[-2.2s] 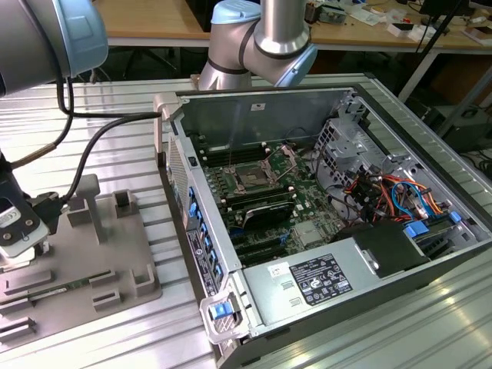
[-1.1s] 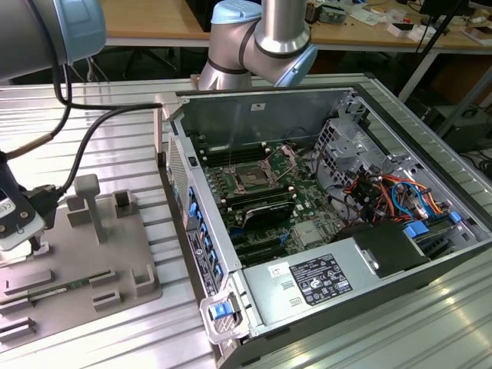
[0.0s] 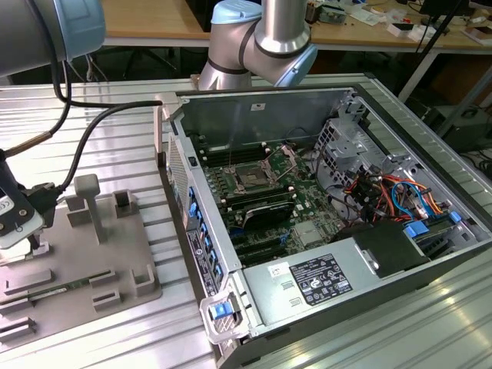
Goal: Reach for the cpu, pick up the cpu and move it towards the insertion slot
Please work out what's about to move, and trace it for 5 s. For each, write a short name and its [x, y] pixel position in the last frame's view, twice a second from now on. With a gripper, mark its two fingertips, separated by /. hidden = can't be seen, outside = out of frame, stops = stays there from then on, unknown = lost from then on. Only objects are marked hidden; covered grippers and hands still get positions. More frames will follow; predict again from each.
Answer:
square silver CPU chip: [12, 245] [11, 245] [10, 245] [9, 244] [8, 242] [7, 241] [6, 240] [6, 239] [5, 238] [4, 237] [2, 234]
gripper: [39, 251]/[1, 261] [39, 251]/[0, 261] [39, 251]/[0, 261] [38, 249]/outside [37, 248]/outside [36, 247]/outside [35, 246]/outside [35, 245]/outside [35, 245]/outside [34, 244]/outside [32, 241]/outside

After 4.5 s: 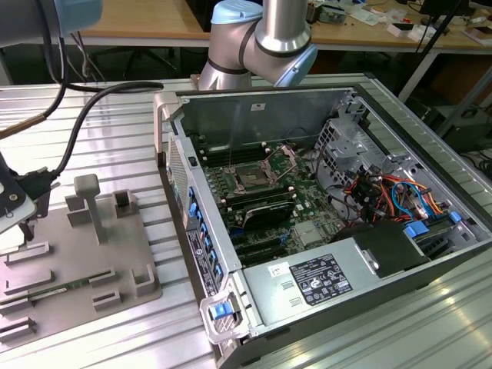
square silver CPU chip: [4, 237] [2, 234] [1, 232] [0, 229] [0, 227] [0, 224] [0, 221] stops
gripper: [34, 244]/outside [32, 241]/outside [30, 238]/outside [29, 236]/outside [27, 234]/outside [26, 232]/outside [24, 229]/outside stops

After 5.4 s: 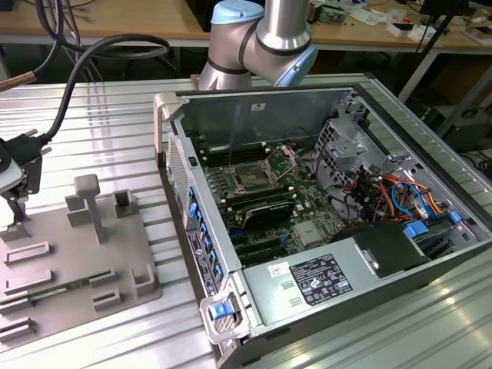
square silver CPU chip: [0, 216] [0, 216] [0, 215] [3, 214] [5, 214] [5, 214] [4, 212] [3, 211] [3, 211] [6, 210] [9, 209]
gripper: [24, 224]/outside [25, 224]/outside [27, 223]/outside [34, 222]/outside [36, 221]/outside [36, 221]/outside [35, 220]/outside [35, 219]/outside [34, 218]/outside [37, 218]/outside [40, 217]/outside

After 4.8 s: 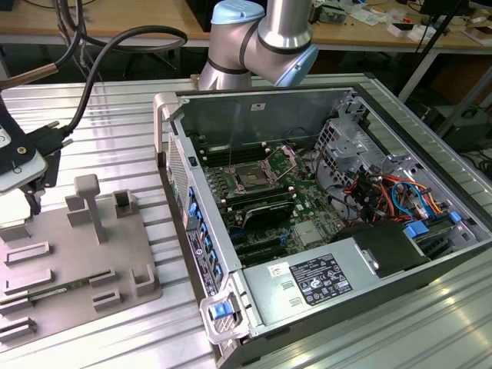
square silver CPU chip: [8, 210] [11, 209] [13, 208] [14, 208] [16, 208] [17, 208] [18, 207] [20, 207] [26, 206] [33, 205] [38, 204]
gripper: [39, 218]/outside [42, 217]/outside [43, 217]/outside [43, 217]/outside [45, 217]/[2, 226] [47, 216]/[4, 226] [47, 215]/[3, 225] [48, 215]/[5, 224] [53, 214]/[11, 223] [61, 212]/[19, 222] [66, 211]/[25, 221]

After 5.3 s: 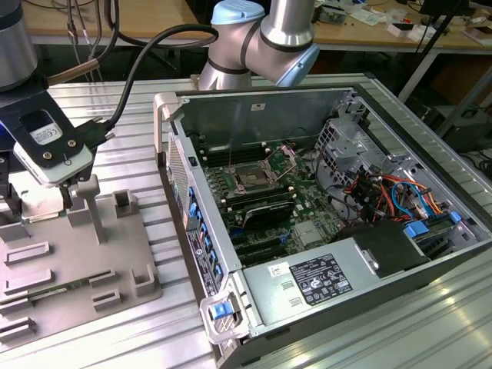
square silver CPU chip: [42, 204] [45, 204] [49, 203] [55, 203] [53, 198] [52, 193] [49, 187] [46, 180] [43, 174] [40, 167] [40, 164]
gripper: [69, 211]/[28, 220] [72, 210]/[31, 219] [75, 210]/[34, 219] [80, 209]/[39, 218] [81, 207]/[41, 216] [79, 201]/[38, 210] [77, 194]/[34, 203] [73, 186]/[29, 194] [70, 178]/[24, 186] [69, 175]/[22, 183] [69, 174]/[23, 182]

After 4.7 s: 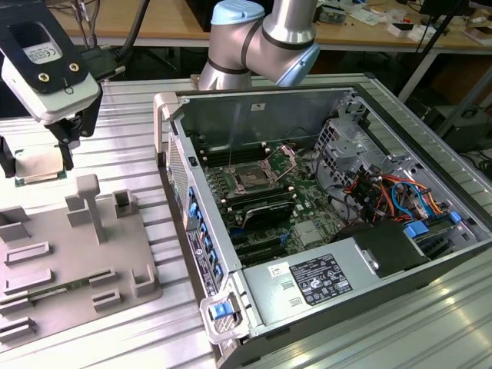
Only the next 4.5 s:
square silver CPU chip: [39, 165] [42, 164] [47, 163] [50, 162] [51, 162] [53, 162] [54, 162] [55, 161] [57, 161] [60, 161]
gripper: [69, 174]/[23, 183] [72, 173]/[25, 182] [76, 173]/[30, 181] [78, 172]/[33, 180] [80, 172]/[34, 180] [81, 172]/[36, 180] [83, 172]/[37, 180] [83, 171]/[38, 180] [84, 171]/[39, 179] [87, 171]/[43, 179]

